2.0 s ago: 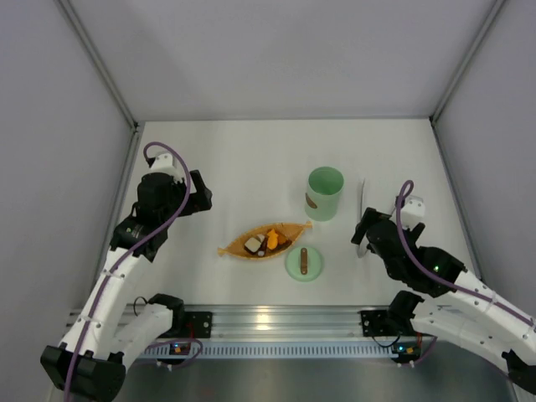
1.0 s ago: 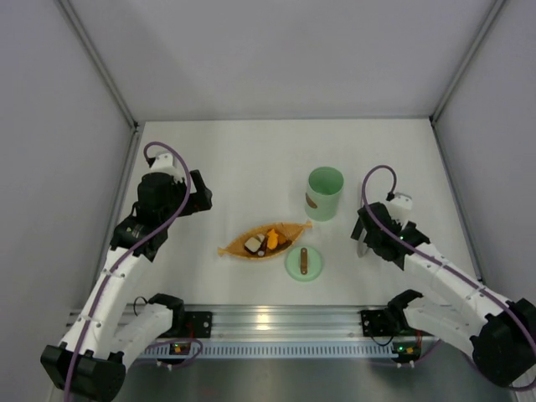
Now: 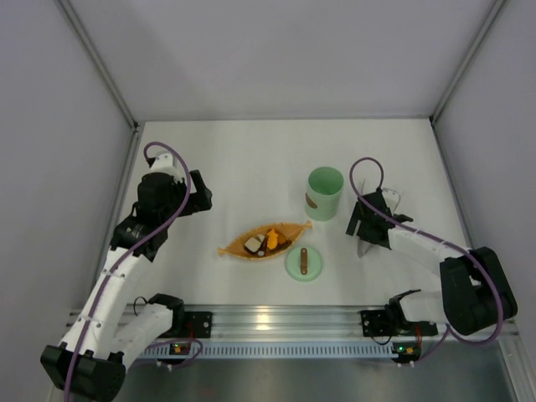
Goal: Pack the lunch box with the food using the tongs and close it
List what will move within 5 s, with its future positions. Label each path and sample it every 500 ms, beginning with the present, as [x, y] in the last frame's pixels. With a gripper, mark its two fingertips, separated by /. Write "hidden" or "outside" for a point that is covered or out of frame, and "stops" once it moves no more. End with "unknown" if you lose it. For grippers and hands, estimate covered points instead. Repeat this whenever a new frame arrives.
metal tongs: [370, 219] [371, 216] [379, 200] [378, 186] [351, 190] [315, 208] [298, 234] [296, 248] [291, 252] stops
right gripper: [350, 234]/[387, 242] [359, 230]/[378, 235] [372, 218]/[390, 217] [378, 207]/[394, 201] [357, 210]/[371, 202] [325, 228]/[336, 219] [308, 250]/[317, 241] [302, 261]/[311, 253] [298, 265]/[307, 257] stops

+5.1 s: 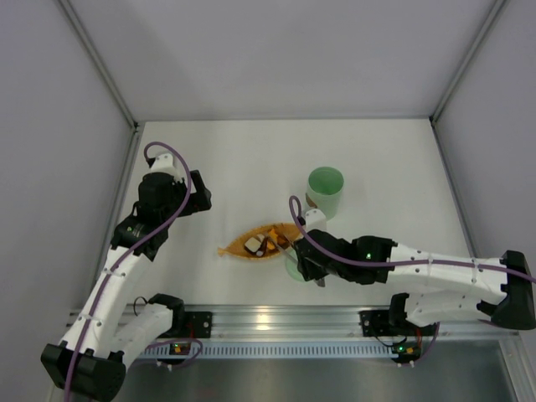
metal tongs: [293, 254] [296, 252] [299, 248] [307, 235] [331, 207] [345, 194] [345, 199] [332, 204] [316, 210] [296, 248] [291, 254]
bright orange fish-shaped food piece: [272, 240] [274, 238] [276, 233] [282, 215] [307, 180] [324, 167] [323, 177] hidden hidden hidden hidden
right gripper: [300, 266]/[307, 260] [302, 264]/[309, 258] [306, 259]/[312, 254] [314, 249]/[321, 243] [337, 225]/[345, 219] [349, 212]/[358, 207] [348, 215]/[358, 210] [336, 220]/[348, 213] [322, 226]/[332, 217] [302, 260]/[310, 250] [296, 264]/[303, 255]

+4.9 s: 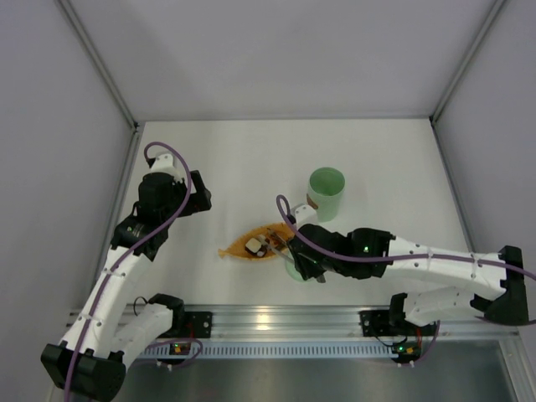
metal tongs: [291, 254] [289, 255] [288, 255] [288, 256] [289, 258] [290, 260] [291, 260] [291, 260] [292, 258] [296, 245] [311, 220]
dark red food piece with white end: [264, 247] [264, 248] [264, 248] [264, 248] [264, 248] [264, 248] [264, 248] [264, 248] [266, 246] [267, 232] [282, 201]
right gripper: [296, 265]/[304, 255] [293, 264]/[300, 255] [291, 264]/[298, 256] [292, 265]/[299, 258] [293, 267]/[300, 260] [295, 269]/[302, 262] [296, 269]/[302, 262] [296, 269]/[302, 263] [297, 266]/[303, 261] [301, 255]/[308, 249] [319, 235]/[326, 229]

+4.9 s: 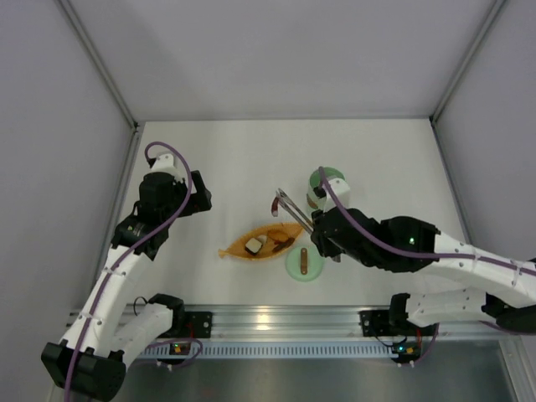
metal tongs: [306, 224] [350, 195] [352, 202] [349, 203] [343, 202] [315, 207] [312, 230] [307, 237] [301, 239] [301, 242] [300, 232]
dark red food piece with white end: [276, 206] [325, 169] [329, 180] [331, 190] hidden hidden hidden hidden hidden hidden hidden
orange-brown fried food piece: [278, 235] [278, 235] [278, 235] [278, 235] [278, 235] [278, 235] [278, 235] [278, 235] [278, 235] [279, 235] [276, 223]
right gripper: [314, 238]/[321, 232] [353, 212]/[361, 207] [353, 217]/[363, 212] [351, 218]/[363, 212] [346, 218]/[359, 210] [323, 220]/[331, 209] [319, 241]/[325, 228] [314, 247]/[319, 234] [308, 249]/[313, 236] [306, 249]/[311, 239] [305, 240]/[310, 231]

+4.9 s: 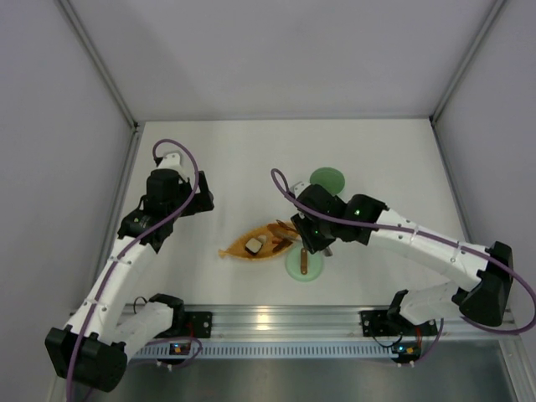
metal tongs: [301, 238] [297, 216] [335, 186] [343, 191] [341, 193] [311, 207] [296, 237] [290, 239] [288, 241] [288, 243] [298, 221]
orange-brown fried food piece: [277, 230] [274, 203] [316, 166] [321, 187] [325, 193] hidden hidden [326, 193] [326, 193] [326, 193] hidden
small beige food piece: [262, 239] [262, 239] [262, 239] [262, 239] [262, 239] [262, 239] [262, 239] [262, 239] [263, 238] [264, 236] [274, 206]
right gripper: [305, 245]/[310, 236] [304, 226]/[309, 217] [340, 199]/[349, 191] [346, 205]/[356, 195] [345, 207]/[355, 196] [318, 219]/[325, 207] [302, 247]/[308, 236] [296, 248]/[301, 238] [293, 249]/[299, 240] [293, 250]/[298, 242] [304, 230]/[309, 223]

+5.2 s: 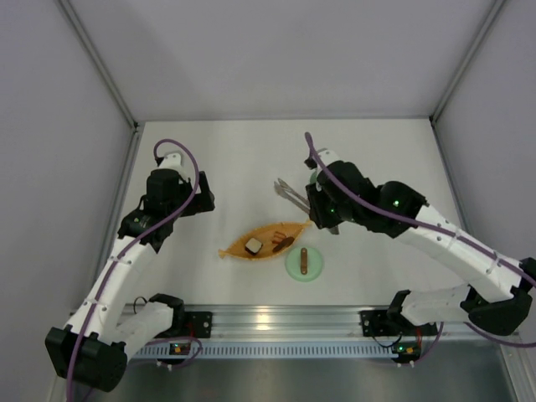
metal tongs: [304, 206] [343, 189] [345, 195] [333, 197] [296, 230] [285, 245] [281, 248] [279, 250] [283, 240] [301, 217] [343, 193]
small beige food piece: [280, 187] [325, 166] [330, 192] [330, 193] hidden hidden [329, 193] [329, 193] hidden hidden [329, 193]
black and white sushi roll: [253, 246] [253, 246] [253, 246] [253, 246] [253, 246] [253, 246] [253, 246] [254, 245] [259, 230] [278, 201] [325, 170]
right gripper: [312, 217]/[317, 209] [348, 204]/[356, 197] [348, 209]/[359, 200] [338, 210]/[347, 199] [303, 239]/[309, 229] [291, 254]/[297, 243] [286, 256]/[291, 245] [284, 258]/[288, 248] [290, 248]/[295, 239] [308, 228]/[314, 220] [346, 207]/[355, 200]

